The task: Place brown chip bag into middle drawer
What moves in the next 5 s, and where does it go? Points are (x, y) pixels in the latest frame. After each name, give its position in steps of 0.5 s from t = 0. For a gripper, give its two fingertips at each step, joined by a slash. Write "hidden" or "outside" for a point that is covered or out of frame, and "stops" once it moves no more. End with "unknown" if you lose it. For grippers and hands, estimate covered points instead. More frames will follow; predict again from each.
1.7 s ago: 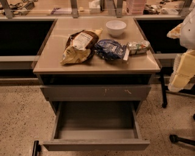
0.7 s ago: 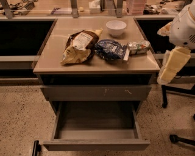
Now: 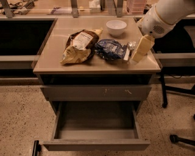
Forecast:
robot gripper: (133, 62)/(137, 24) (126, 61)/(131, 23) (120, 59)/(125, 23) (111, 57)/(115, 23) (99, 55)/(102, 23) (93, 54)/(96, 22) (88, 54)/(93, 23) (84, 56)/(91, 25) (80, 58)/(88, 28) (78, 59)/(86, 32) (78, 59)/(84, 37)

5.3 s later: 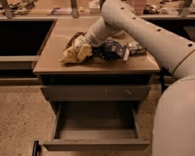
brown chip bag: (80, 48) (80, 48) (80, 47) (80, 45) (82, 41) (83, 37) (84, 35) (87, 36) (89, 40) (89, 47) (87, 56)
robot gripper: (79, 58)/(82, 44) (79, 57)/(80, 48) (78, 56)/(80, 49) (79, 52)/(80, 45) (82, 44)/(82, 37) (84, 35)/(84, 28) (85, 31)/(85, 25) (87, 32)/(87, 25) (87, 35)/(87, 28) (86, 42)/(87, 35) (84, 51)/(85, 44)

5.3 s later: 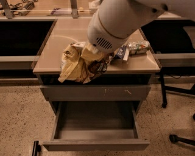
brown chip bag: (86, 62) (79, 80) (75, 97) (76, 104) (78, 111) (82, 118) (88, 124) (92, 127) (97, 129) (99, 129) (102, 129)
robot gripper: (83, 57)/(84, 50) (77, 75)/(79, 68) (74, 93)/(76, 86) (74, 99)/(76, 93) (77, 107)/(78, 101) (82, 114)/(83, 109) (88, 120)/(89, 115) (92, 123)/(93, 119) (96, 126)/(97, 122) (98, 126)/(99, 121) (101, 125)/(101, 121)

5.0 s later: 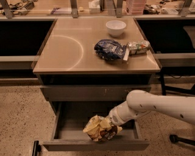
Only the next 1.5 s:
robot gripper: (101, 125)/(101, 121) (100, 125)/(100, 120) (100, 125)/(100, 120) (95, 131)/(103, 118)

